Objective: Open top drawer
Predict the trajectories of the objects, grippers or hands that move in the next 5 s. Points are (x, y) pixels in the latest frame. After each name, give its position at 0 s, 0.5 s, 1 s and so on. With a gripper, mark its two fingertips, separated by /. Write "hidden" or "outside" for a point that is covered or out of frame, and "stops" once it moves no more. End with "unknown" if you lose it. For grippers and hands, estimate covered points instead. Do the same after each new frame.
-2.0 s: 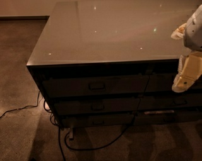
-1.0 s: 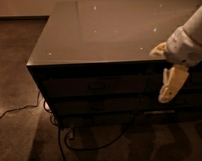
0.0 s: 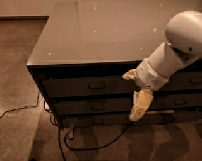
gray drawer with metal handle: (96, 85) (96, 85) (96, 85) (96, 85) (96, 85) (96, 85) (96, 85) (96, 85) (96, 86) (96, 87) (96, 89)
white robot gripper with yellow fingers: (123, 77)/(132, 119) (115, 74)/(119, 116) (114, 72)/(117, 112) (113, 70)/(115, 107) (114, 72)/(115, 104) (116, 74)/(115, 103) (117, 73)/(114, 100) (119, 76)/(116, 101) (120, 78)/(117, 98) (119, 81)/(117, 93) (119, 83)/(118, 89)

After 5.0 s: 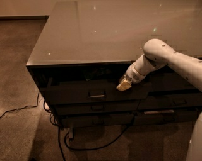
gray drawer with metal handle: (96, 89) (96, 92) (96, 92) (96, 91) (96, 90) (96, 90) (96, 90) (97, 91) (97, 96) (97, 99) (97, 97)
white robot gripper with yellow fingers: (119, 83)/(118, 89) (118, 87)/(118, 92) (117, 87)/(118, 92) (118, 85)/(117, 93) (120, 79)/(117, 96) (122, 77)/(117, 99) (123, 80)/(118, 103) (125, 84)/(119, 104) (124, 92)/(121, 106) (125, 98)/(123, 110) (127, 93)/(123, 111)

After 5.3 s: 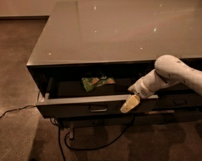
white robot gripper with yellow fingers: (128, 90)/(122, 111) (127, 88)/(122, 111) (127, 86)/(121, 111) (128, 86)/(123, 111) (132, 86)/(126, 112) (134, 85)/(130, 114) (131, 84)/(129, 115) (128, 84)/(128, 117) (128, 86)/(128, 121) (127, 90)/(128, 125) (125, 95)/(127, 130)

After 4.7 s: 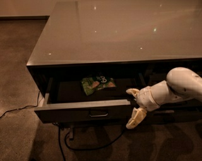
gray drawer with metal handle: (97, 98) (97, 98) (97, 102) (98, 106) (98, 109) (98, 109) (98, 109) (97, 104) (97, 102) stops
white robot gripper with yellow fingers: (126, 91)/(128, 127) (125, 96)/(125, 130) (125, 103)/(124, 125) (126, 111)/(126, 122) (128, 118)/(128, 129) (128, 118)/(128, 128) (128, 117)/(128, 128) (125, 103)/(126, 128) (124, 96)/(128, 132) (123, 94)/(126, 129) (120, 92)/(123, 122)

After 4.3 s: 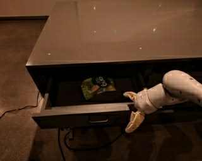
gray drawer with metal handle: (97, 102) (97, 102) (97, 102) (97, 102) (97, 102) (97, 102) (97, 102) (97, 103) (97, 104) (97, 106) (98, 107)
white robot gripper with yellow fingers: (123, 94)/(127, 131) (121, 92)/(124, 124) (119, 91)/(120, 117) (117, 92)/(118, 109) (115, 98)/(116, 100) (114, 99)/(114, 101) (111, 100)/(112, 102) (110, 102)/(111, 104) (113, 105)/(113, 108) (116, 109)/(116, 111) (119, 110)/(120, 113)

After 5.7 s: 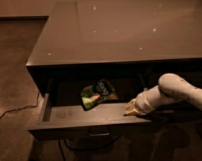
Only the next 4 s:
gray drawer with metal handle: (98, 108) (98, 110) (98, 112) (98, 113) (98, 115) (98, 116) (98, 117) stops
white robot gripper with yellow fingers: (124, 112)/(124, 114) (124, 115)/(125, 117) (124, 117)/(125, 120) (126, 119)/(127, 122) (128, 121)/(129, 125) (128, 124)/(129, 127) (128, 126)/(130, 129) (128, 124)/(130, 130) (127, 119)/(130, 132)

